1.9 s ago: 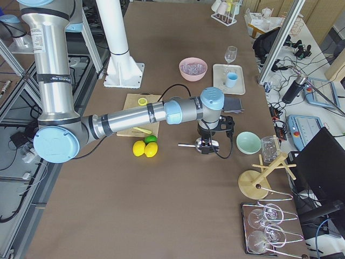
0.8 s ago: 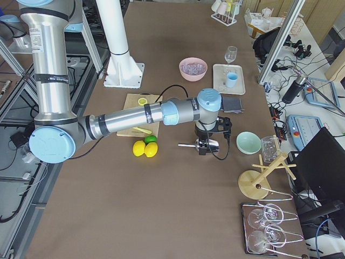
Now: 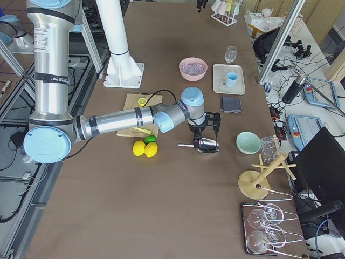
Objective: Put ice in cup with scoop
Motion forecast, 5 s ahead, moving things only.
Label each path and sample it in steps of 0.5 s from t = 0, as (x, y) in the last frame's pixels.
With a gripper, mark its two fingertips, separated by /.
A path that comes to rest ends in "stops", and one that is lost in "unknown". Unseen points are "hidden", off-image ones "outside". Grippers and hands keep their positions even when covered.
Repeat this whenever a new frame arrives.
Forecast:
metal scoop: (203, 146) (203, 146) (203, 146) (202, 146) (202, 147) (203, 136) (210, 116) (217, 96) (210, 82) (201, 70) (198, 67)
left gripper: (196, 148)/(197, 141) (190, 148)/(191, 142) (185, 149)/(185, 142) (182, 149)/(182, 144) (181, 148)/(181, 145) (183, 139)/(182, 136) (194, 121)/(192, 118) (205, 103)/(202, 100) (203, 87)/(201, 86) (200, 72)/(197, 71) (198, 66)/(195, 66)
right gripper: (198, 12)/(205, 8) (194, 24)/(203, 22) (190, 36)/(201, 36) (191, 46)/(204, 46) (194, 55)/(206, 55) (193, 59)/(206, 59) (193, 60)/(204, 60) (193, 61)/(202, 61) stops

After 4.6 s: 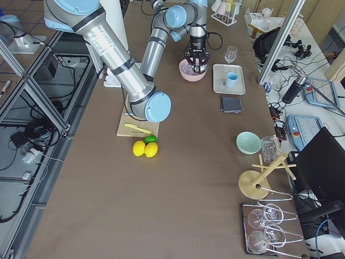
left gripper: (199, 67)/(196, 67) (198, 66)/(195, 66) (197, 64)/(194, 64) (196, 62)/(193, 62) (197, 64)/(195, 64) (198, 66)/(195, 66) (197, 71)/(195, 71) (197, 75)/(194, 75) (195, 76)/(193, 76) (194, 76)/(191, 75) (193, 76)/(190, 75)

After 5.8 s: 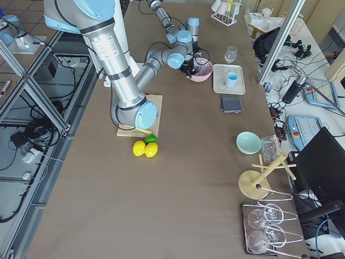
metal scoop: (196, 69) (200, 67) (207, 66) (216, 67) (225, 72) (228, 74) (227, 75) (227, 77) (228, 79) (227, 85) (221, 103)
left gripper: (190, 77)/(187, 76) (194, 77)/(191, 75) (200, 76)/(198, 74) (208, 76)/(206, 74) (216, 79)/(214, 77) (220, 79)/(218, 78) (220, 77)/(217, 76) (220, 79)/(218, 77) (220, 80)/(218, 78) (218, 86)/(216, 83) (209, 103)/(208, 100)
right gripper: (188, 62)/(198, 62) (188, 62)/(198, 62) (187, 61)/(198, 61) (187, 60)/(198, 60) (187, 57)/(199, 57) (188, 49)/(200, 48) (190, 35)/(202, 34) (194, 26)/(202, 23) (197, 16)/(201, 12) (199, 9)/(201, 4) outside

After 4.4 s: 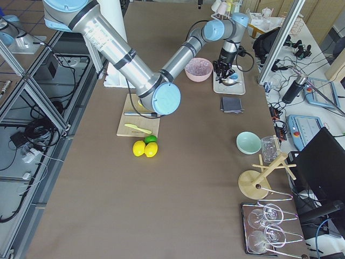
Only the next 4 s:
metal scoop: (228, 81) (223, 99) (217, 116) (212, 133) (208, 148) (205, 162) (203, 170) stops
left gripper: (220, 81)/(218, 79) (211, 98)/(210, 95) (202, 115)/(201, 112) (193, 132)/(193, 128) (190, 148)/(190, 143) (187, 163)/(187, 159) (185, 175)/(186, 170) (185, 182)/(186, 175) (185, 187)/(186, 179)

